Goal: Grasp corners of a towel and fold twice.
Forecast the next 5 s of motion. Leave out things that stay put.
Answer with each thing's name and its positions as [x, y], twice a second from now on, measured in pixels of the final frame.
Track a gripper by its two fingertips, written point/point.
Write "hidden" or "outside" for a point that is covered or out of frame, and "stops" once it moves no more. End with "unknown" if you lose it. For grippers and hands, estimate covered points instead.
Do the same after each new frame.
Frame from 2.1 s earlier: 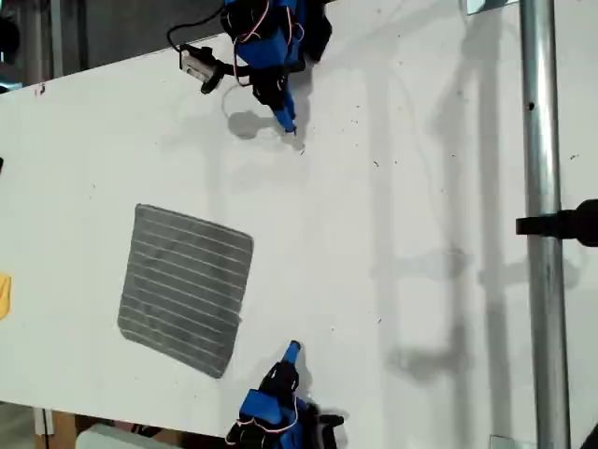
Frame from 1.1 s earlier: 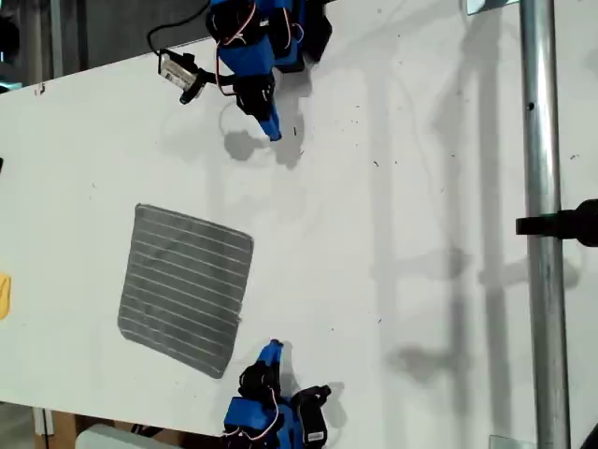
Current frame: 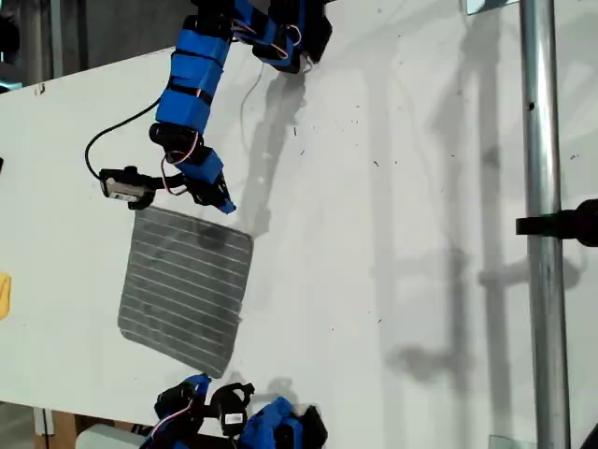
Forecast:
grey striped towel: [185, 288] [185, 288] [185, 288] [185, 287] [196, 274] [207, 259] [210, 255] stops
robot's left gripper: [201, 369]/[201, 369] [198, 377]/[198, 378] [202, 376]/[202, 376] [206, 376]/[206, 376] [207, 379]/[207, 379] [207, 379]/[207, 379] [208, 378]/[208, 378] [208, 377]/[208, 377] [211, 377]/[211, 377] [217, 353]/[217, 375] [231, 331]/[228, 353]
robot's right gripper: [226, 203]/[226, 203] [215, 224]/[216, 226] [225, 240]/[228, 252] [235, 235]/[241, 253] [248, 200]/[257, 217] [262, 177]/[270, 194] [240, 188]/[249, 208] [250, 185]/[259, 203] [257, 188]/[258, 189] stops

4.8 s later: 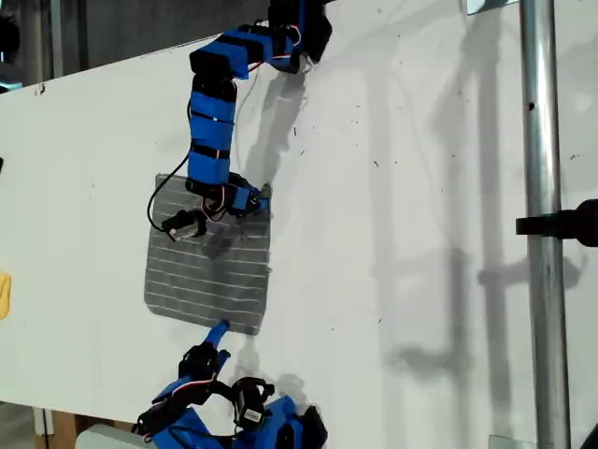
grey striped towel: [209, 254] [209, 254] [210, 252] [212, 250] [241, 254] [247, 255] [231, 252] [233, 251] [236, 251] stops
robot's left gripper: [225, 341]/[223, 363] [238, 322]/[236, 343] [252, 323]/[250, 339] [249, 319]/[249, 320] [284, 338]/[284, 339] [244, 334]/[244, 335] [190, 322]/[190, 323] [225, 328]/[225, 329] [232, 331]/[230, 350] [244, 354]/[244, 370] [283, 343]/[283, 343]
robot's right gripper: [257, 189]/[257, 189] [258, 190]/[259, 190] [258, 190]/[258, 191] [258, 192]/[258, 192] [310, 198]/[310, 198] [249, 180]/[249, 180] [198, 177]/[198, 177] [245, 181]/[245, 182] [246, 168]/[254, 186] [251, 108]/[250, 144] [261, 129]/[253, 164]

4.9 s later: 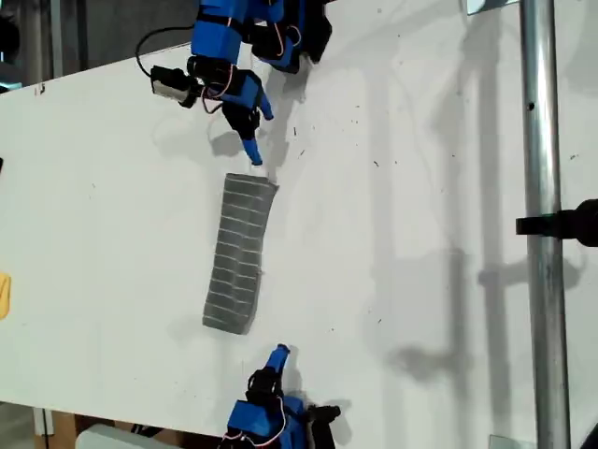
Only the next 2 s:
grey striped towel: [238, 253] [238, 258] [244, 240] [254, 209] [264, 179]
robot's right gripper: [266, 115]/[258, 151] [248, 176]/[242, 207] [241, 160]/[241, 162] [244, 136]/[244, 137] [214, 163]/[208, 178]

